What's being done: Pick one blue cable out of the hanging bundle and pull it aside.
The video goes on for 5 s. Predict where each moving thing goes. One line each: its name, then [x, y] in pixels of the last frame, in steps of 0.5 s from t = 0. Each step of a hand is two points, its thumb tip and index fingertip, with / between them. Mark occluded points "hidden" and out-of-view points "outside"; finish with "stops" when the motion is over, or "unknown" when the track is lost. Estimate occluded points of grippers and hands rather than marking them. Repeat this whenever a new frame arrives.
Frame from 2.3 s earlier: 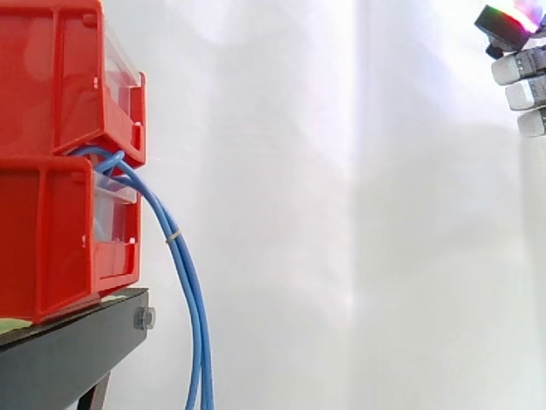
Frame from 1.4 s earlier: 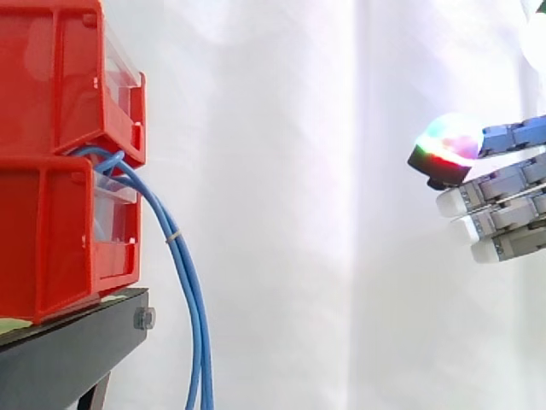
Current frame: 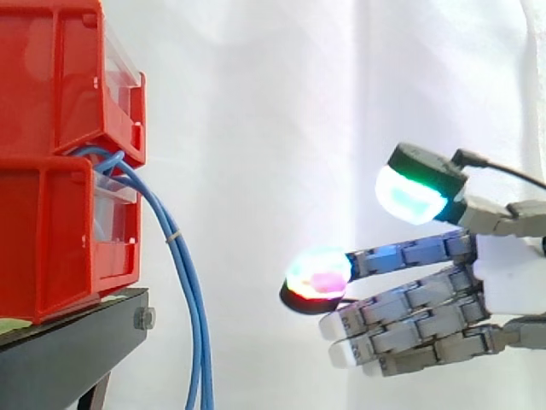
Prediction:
blue cable: [191, 270] [191, 270] [191, 270] [191, 270] [191, 270] [191, 270] [191, 270] [191, 270] [204, 267] [217, 263] [228, 260]
blue cable: [188, 260] [188, 260] [188, 260] [188, 260] [188, 260] [187, 260] [186, 260] [185, 260] [198, 258] [211, 257] [224, 255]
blue cable: [177, 256] [177, 256] [177, 256] [177, 256] [177, 256] [177, 256] [176, 256] [175, 256] [189, 256] [203, 255] [215, 254]
thin tan tie: [173, 237] [173, 237] [173, 237] [173, 237] [173, 237] [172, 233] [170, 228] [169, 224] [174, 219] [178, 214] [184, 211]
five-fingered robot hand: [397, 198]/[309, 275] [347, 229]/[262, 305] [327, 246]/[243, 320] [295, 254]/[211, 331] [275, 210]/[182, 302] [260, 203]/[171, 302] [245, 204]/[165, 310] [230, 205]/[158, 318] [230, 216]/[162, 308] [230, 221]/[166, 297] [229, 196]/[168, 278]

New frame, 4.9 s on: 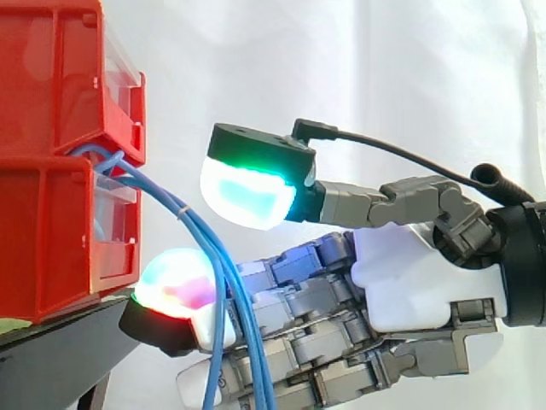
blue cable: [226, 261] [239, 255] [253, 247] [265, 239] [279, 230] [289, 219] [296, 214] [303, 212] [305, 210] [311, 214] [309, 219]
blue cable: [222, 255] [235, 249] [248, 241] [262, 234] [276, 226] [284, 214] [290, 211] [296, 209] [294, 210] [300, 220] [303, 220]
blue cable: [212, 255] [229, 250] [245, 241] [260, 234] [277, 226] [287, 212] [293, 210] [294, 211] [292, 212] [294, 220] [298, 221]
thin tan tie: [183, 212] [189, 204] [195, 193] [201, 181] [208, 173] [213, 163] [220, 153] [224, 158] [226, 161] [233, 163] [235, 171]
five-fingered robot hand: [229, 201]/[167, 282] [230, 188]/[175, 261] [230, 171]/[183, 236] [234, 165]/[190, 216] [242, 172]/[202, 205] [248, 153]/[210, 193] [264, 176]/[221, 185] [265, 149]/[229, 191] [268, 158]/[234, 193] [284, 186]/[242, 191] [277, 167]/[245, 204]

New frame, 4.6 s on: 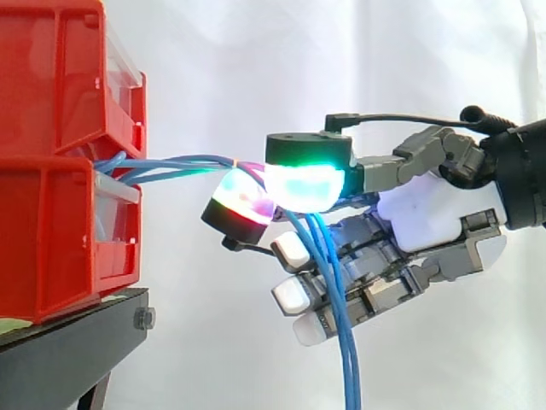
blue cable: [312, 215] [308, 220] [311, 217] [317, 210] [323, 202] [328, 196] [328, 194] [328, 191] [337, 194] [341, 207] [341, 214]
blue cable: [301, 222] [303, 220] [305, 215] [311, 207] [317, 199] [322, 194] [322, 197] [322, 201] [332, 197] [327, 216] [316, 248]
blue cable: [294, 221] [299, 221] [302, 216] [311, 209] [320, 201] [328, 196] [329, 200] [329, 204] [345, 199] [328, 216] [306, 241]
thin tan tie: [235, 164] [235, 173] [236, 169] [237, 165] [238, 162] [238, 160] [239, 165] [240, 171] [244, 171] [243, 182] [239, 198]
five-fingered robot hand: [288, 192]/[244, 190] [275, 161]/[245, 208] [278, 168]/[249, 201] [285, 164]/[256, 196] [292, 159]/[262, 191] [297, 154]/[267, 187] [297, 148]/[269, 188] [297, 143]/[270, 188] [300, 156]/[280, 191] [310, 173]/[290, 206] [321, 185]/[303, 218]

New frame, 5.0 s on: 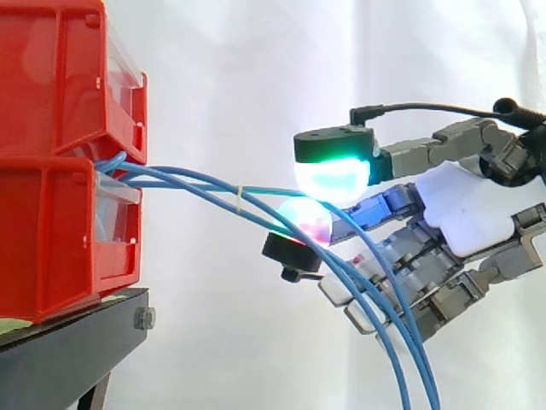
blue cable: [341, 214] [333, 228] [357, 235] [353, 228] [348, 233] [348, 238] [351, 237] stops
blue cable: [316, 248] [239, 257] [253, 251] [237, 257] [225, 260] [223, 261] [222, 262] stops
blue cable: [306, 241] [306, 274] [236, 272] [174, 265] [152, 262] stops
thin tan tie: [239, 198] [224, 230] [218, 248] [174, 261] [159, 264] stops
five-fingered robot hand: [321, 185]/[303, 218] [345, 215]/[322, 249] [409, 238]/[374, 266] [407, 237]/[369, 262] [405, 240]/[370, 269] [402, 238]/[376, 274] [401, 235]/[379, 273] stops

